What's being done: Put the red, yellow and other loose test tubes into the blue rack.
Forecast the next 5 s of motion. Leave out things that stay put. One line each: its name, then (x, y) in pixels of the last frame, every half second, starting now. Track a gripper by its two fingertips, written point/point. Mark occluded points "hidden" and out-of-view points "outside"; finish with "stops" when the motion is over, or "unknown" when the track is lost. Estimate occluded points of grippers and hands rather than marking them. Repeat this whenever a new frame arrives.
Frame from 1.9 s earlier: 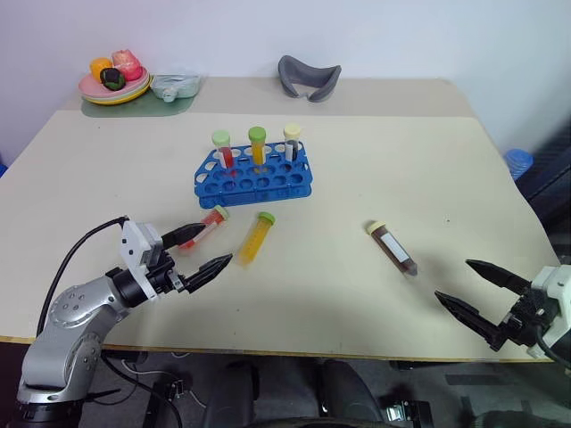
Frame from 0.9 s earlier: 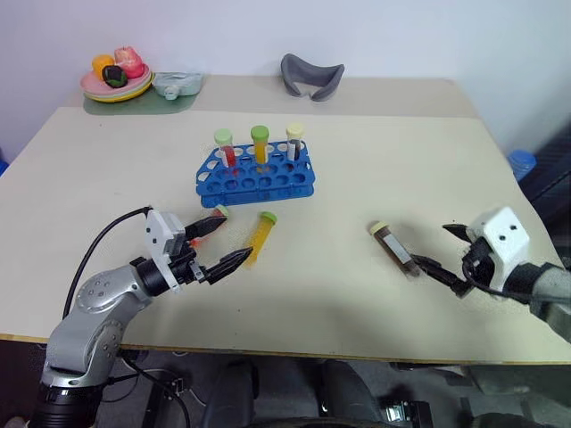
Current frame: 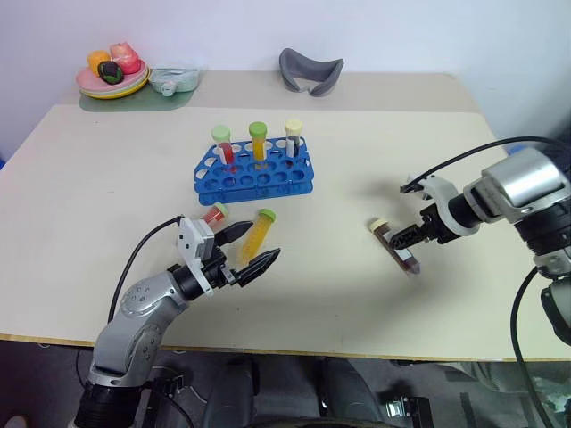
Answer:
brown test tube with cream cap: (394, 246) (391, 245) (392, 243) (393, 240) (354, 207) (311, 157) (295, 142) (294, 152) (289, 152) (286, 152) (281, 152)
yellow test tube with green cap: (256, 236) (253, 238) (252, 240) (251, 241) (250, 240) (251, 237) (250, 236) (248, 237) stops
red test tube with pale green cap: (203, 226) (199, 227) (198, 229) (197, 231) (194, 230) (195, 228) (195, 227) (193, 228) (190, 230) stops
left gripper: (253, 222)/(281, 249) (258, 218)/(285, 245) (257, 221)/(284, 248) (256, 224)/(283, 251) (256, 221)/(283, 248) (249, 218)/(276, 243) (237, 219)/(264, 243) (224, 215)/(254, 238) (214, 199)/(247, 220) (211, 193)/(247, 214) (210, 193)/(245, 214)
right gripper: (390, 245)/(401, 228) (382, 242)/(396, 226) (382, 241)/(395, 228) (382, 241)/(394, 230) (343, 207)/(356, 199) (300, 154)/(317, 149) (284, 137)/(303, 134) (283, 146)/(302, 144) (279, 147)/(299, 145) (275, 149)/(295, 145) (269, 151)/(289, 144)

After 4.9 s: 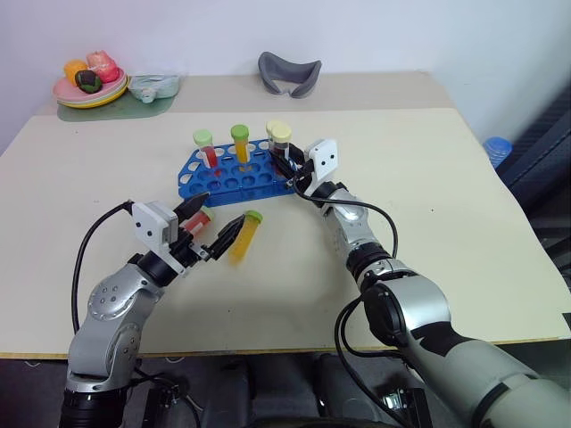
brown test tube with cream cap: (281, 152) (282, 152) (282, 155) (282, 161) (281, 166) (282, 169) (283, 171) (288, 171) (290, 171) (294, 171) (297, 171)
yellow test tube with green cap: (244, 239) (244, 239) (244, 239) (244, 239) (245, 239) (246, 238) (246, 238) (250, 237) (252, 237) (255, 236) (257, 235)
red test tube with pale green cap: (188, 231) (188, 231) (188, 231) (188, 231) (188, 231) (189, 230) (190, 230) (195, 228) (197, 226) (200, 225) (202, 225)
left gripper: (210, 193)/(245, 214) (210, 193)/(245, 214) (209, 193)/(245, 214) (208, 193)/(245, 213) (209, 194)/(247, 214) (216, 198)/(252, 217) (223, 202)/(257, 221) (211, 210)/(243, 229) (206, 211)/(237, 231) (211, 199)/(243, 217) (221, 195)/(254, 212)
right gripper: (269, 151)/(289, 144) (270, 150)/(291, 144) (271, 153)/(291, 147) (271, 160)/(290, 154) (270, 163)/(291, 155) (271, 159)/(297, 141) (287, 176)/(314, 151) (357, 255)/(373, 219) (401, 290)/(413, 249) (408, 286)/(423, 244) (401, 278)/(416, 235)

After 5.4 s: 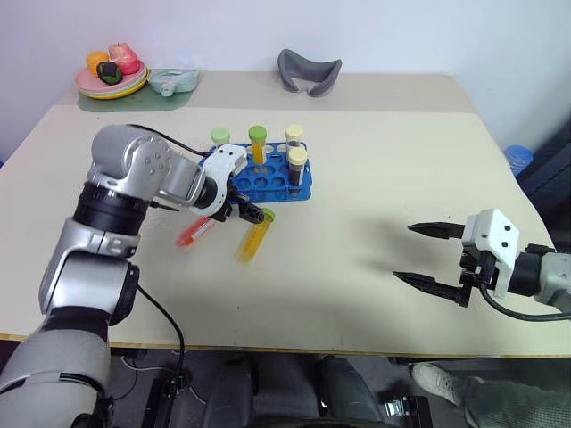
yellow test tube with green cap: (257, 235) (257, 235) (257, 235) (257, 233) (259, 226) (260, 213) (259, 179) (259, 149) (264, 158) (264, 170) (262, 173)
left gripper: (231, 197)/(264, 218) (241, 204)/(273, 224) (244, 215)/(277, 233) (251, 220)/(272, 232) (257, 216)/(270, 225) (257, 203)/(271, 211) (254, 170)/(269, 177) (254, 144)/(271, 147) (258, 154)/(275, 157) (252, 162)/(279, 166) (220, 163)/(257, 173)
right gripper: (393, 272)/(407, 227) (382, 274)/(397, 230) (380, 273)/(396, 228) (380, 270)/(396, 225) (379, 264)/(396, 219) (375, 252)/(393, 208) (369, 239)/(388, 197) (370, 234)/(388, 194) (372, 233)/(391, 193) (372, 233)/(390, 193) (362, 236)/(379, 195)

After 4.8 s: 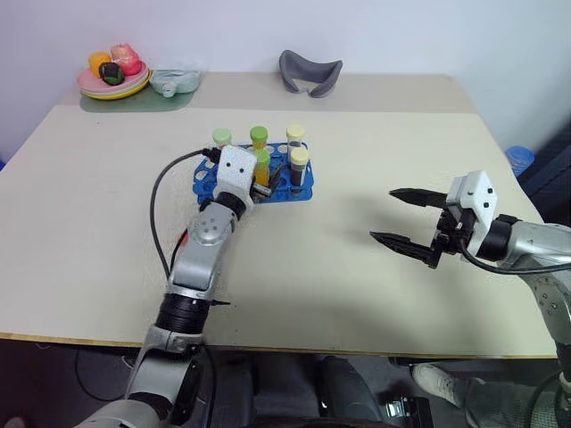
red test tube with pale green cap: (203, 225) (203, 225) (203, 225) (202, 225) (197, 221) (225, 176) (227, 167) (228, 166) (226, 174) stops
left gripper: (243, 160)/(283, 164) (186, 169)/(219, 186) (186, 204)/(216, 226) (198, 208)/(222, 226) (202, 211)/(215, 220) (223, 159)/(243, 163) (223, 154)/(243, 157) (222, 157)/(243, 160) (213, 171)/(252, 180) (203, 196)/(240, 214) (188, 218)/(225, 239)
right gripper: (369, 233)/(388, 193) (352, 240)/(365, 199) (345, 235)/(360, 193) (347, 238)/(364, 197) (350, 241)/(368, 200) (352, 233)/(369, 193) (356, 232)/(371, 191) (359, 232)/(372, 190) (356, 233)/(371, 192) (372, 245)/(392, 210) (399, 258)/(428, 231)

